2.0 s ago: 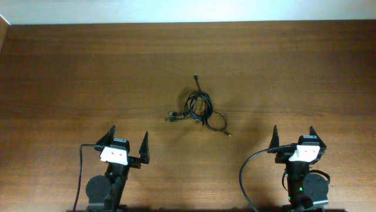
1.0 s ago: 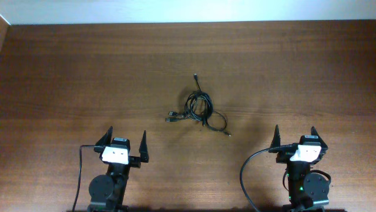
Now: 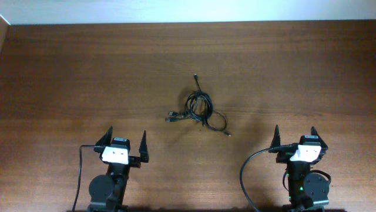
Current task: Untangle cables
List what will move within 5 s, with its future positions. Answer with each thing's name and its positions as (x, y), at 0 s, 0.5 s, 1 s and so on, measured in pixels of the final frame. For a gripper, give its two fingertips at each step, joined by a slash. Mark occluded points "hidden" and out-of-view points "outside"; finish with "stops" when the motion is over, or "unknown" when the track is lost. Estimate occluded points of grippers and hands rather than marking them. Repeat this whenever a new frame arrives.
robot's left gripper: (112, 128)/(144, 132) (112, 128)/(144, 131) (93, 125)/(135, 133) (41, 128)/(104, 139) (123, 81)/(155, 92) (140, 98)/(162, 100) (142, 97)/(162, 98) (172, 92)/(175, 93) (177, 104)/(185, 103) (185, 106)/(191, 105) (183, 106)/(192, 103)
robot's right gripper: (279, 126)/(312, 128) (279, 126)/(312, 128) (278, 124)/(317, 117) (331, 150)/outside (268, 92)/(302, 82) (238, 104)/(261, 104) (234, 110)/(256, 112) stops

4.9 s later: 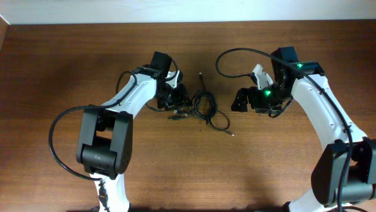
tangled black cable bundle: (203, 108) (207, 108) (209, 108) (209, 110) (201, 113) (197, 115) (196, 115) (194, 115) (196, 115) (201, 116) (208, 117)
robot's left gripper: (183, 107)/(191, 104) (186, 105)/(194, 103) (194, 106)/(200, 105) (198, 109)/(198, 109) (193, 110)/(193, 110) (190, 110)/(190, 110) (189, 111)/(189, 111) (187, 111)/(187, 111) (189, 111)/(189, 111) (186, 113)/(186, 113) (185, 111)/(186, 111)
robot's right gripper: (233, 108)/(256, 110) (233, 108)/(256, 110) (233, 106)/(255, 107) (232, 107)/(255, 110) (230, 104)/(233, 105) (200, 113)/(204, 114) (191, 110)/(196, 111) (187, 110)/(195, 110) (191, 114)/(191, 114) (213, 104)/(213, 104) (230, 120)/(230, 120)

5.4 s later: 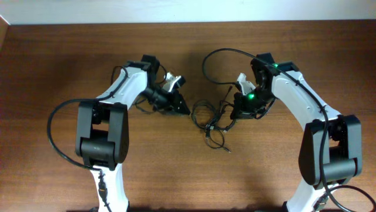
tangled black cable bundle: (213, 118) (213, 120) (214, 116) (209, 115) (208, 115) (207, 115) (210, 111) (205, 103) (194, 104) (189, 110) (190, 112)
robot's left gripper: (184, 114)/(190, 113) (201, 116)/(209, 119) (196, 111)/(196, 111) (197, 115)/(197, 115) (197, 108)/(207, 108) (206, 112)/(217, 109) (213, 110)/(213, 110) (206, 97)/(206, 97) (167, 108)/(168, 108) (163, 126)/(172, 125) (161, 96)/(179, 97)
robot's right gripper: (232, 118)/(232, 118) (226, 117)/(226, 117) (242, 114)/(242, 114) (228, 92)/(242, 92) (235, 107)/(254, 109) (259, 102)/(279, 108) (257, 102)/(277, 108) (214, 113)/(226, 117) (211, 108)/(219, 110) (215, 113)/(226, 114) (227, 110)/(238, 114)

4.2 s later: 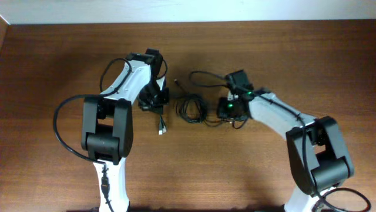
tangled black cable bundle: (189, 108) (189, 110) (190, 112) (191, 114) (194, 114) (199, 110) (202, 108) (203, 108) (203, 108) (202, 108) (200, 94)
robot's left gripper: (162, 113)/(162, 113) (152, 111)/(167, 111) (178, 96)/(195, 99) (187, 107)/(187, 107) (197, 103)/(197, 103) (194, 99)/(194, 99) (196, 98)/(196, 98) (197, 98)/(197, 98) (198, 97)/(198, 97) (198, 94)/(198, 94) (192, 88)/(192, 88)
robot's right gripper: (218, 113)/(228, 115) (215, 114)/(226, 115) (236, 113)/(247, 117) (236, 113)/(247, 117) (227, 106)/(234, 105) (210, 109)/(214, 107) (206, 101)/(213, 98) (208, 97)/(217, 94) (208, 99)/(216, 97) (208, 99)/(209, 99) (200, 82)/(200, 82)

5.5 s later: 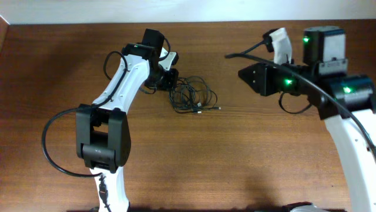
tangled black cable bundle: (191, 95) (196, 97) (200, 99) (200, 99) (199, 99) (202, 102) (199, 90) (194, 92) (193, 97) stops
robot's left gripper: (173, 88)/(173, 88) (180, 88)/(181, 88) (187, 89)/(188, 89) (188, 89)/(189, 89) (188, 89)/(189, 89) (193, 89)/(193, 89) (183, 89)/(183, 89) (166, 89)/(168, 89) (158, 89)/(174, 88) (159, 89)/(173, 88) (163, 88)/(170, 88)
robot's right gripper: (240, 73)/(247, 72) (206, 82)/(222, 85) (192, 72)/(210, 88) (205, 79)/(213, 88) (204, 81)/(213, 92) (209, 87)/(213, 92) (224, 68)/(224, 68) (249, 94)/(249, 95) (239, 109)/(241, 109) (221, 101)/(246, 109) (209, 100)/(219, 102)

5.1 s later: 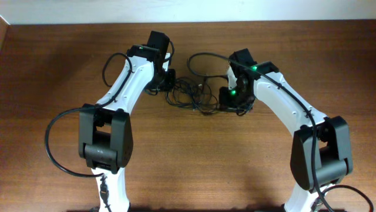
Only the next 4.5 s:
tangled black cable bundle: (192, 95) (193, 95) (193, 93) (193, 91) (193, 91) (193, 91) (193, 90) stops
robot's left gripper: (163, 88)/(170, 88) (163, 89)/(170, 88) (162, 88)/(170, 88) (162, 88)/(171, 88) (162, 88)/(171, 88) (162, 88)/(170, 88) (162, 88)/(170, 88) (162, 88)/(171, 88) (167, 86)/(178, 86) (179, 88)/(183, 88)
robot's right gripper: (220, 109)/(225, 110) (209, 77)/(229, 82) (191, 79)/(205, 86) (201, 75)/(209, 89) (200, 78)/(209, 87) (195, 89)/(201, 95) (202, 88)/(202, 89) (200, 70)/(200, 70) (202, 65)/(202, 65) (201, 69)/(201, 69)

